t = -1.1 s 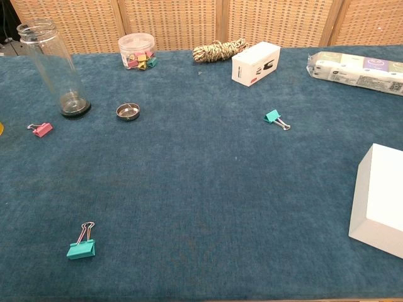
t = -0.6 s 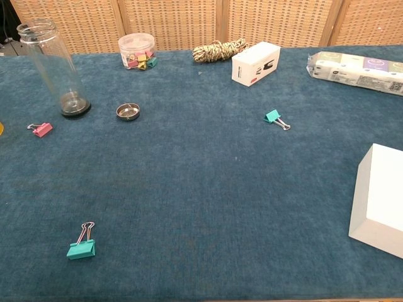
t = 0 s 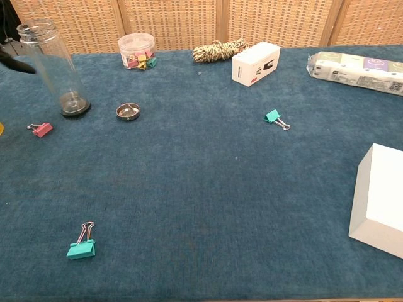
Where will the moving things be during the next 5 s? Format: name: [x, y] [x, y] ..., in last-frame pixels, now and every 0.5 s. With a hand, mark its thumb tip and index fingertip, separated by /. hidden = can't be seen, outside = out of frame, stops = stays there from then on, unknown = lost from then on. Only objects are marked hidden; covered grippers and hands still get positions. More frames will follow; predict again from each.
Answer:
round metal tea strainer: [128, 112] [128, 112] [128, 112] [128, 112] [128, 112] [130, 111] [135, 95] [140, 54] [75, 10] [30, 1] [26, 12]
left robot hand: [34, 71]/[3, 47] [91, 89]/[103, 63] [115, 104]/[130, 87] [119, 108]/[130, 95] [122, 109]/[129, 102] [126, 104]/[129, 102] [132, 89]/[135, 86] [137, 45]/[140, 42] outside outside [20, 3]/[23, 0]

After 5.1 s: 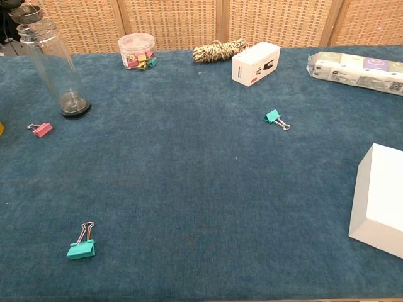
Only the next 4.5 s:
round metal tea strainer: [26, 14] [30, 19] [34, 21] [35, 24] [37, 30] [35, 26] [35, 27] [38, 33] stops
left robot hand: [20, 3]/[23, 0] [24, 8]/[26, 4] [29, 11]/[32, 8] [32, 14]/[35, 11] [35, 21]/[37, 18] [31, 19]/[47, 8] [30, 18]/[47, 0] [30, 22]/[48, 0] [19, 14]/[33, 0] outside

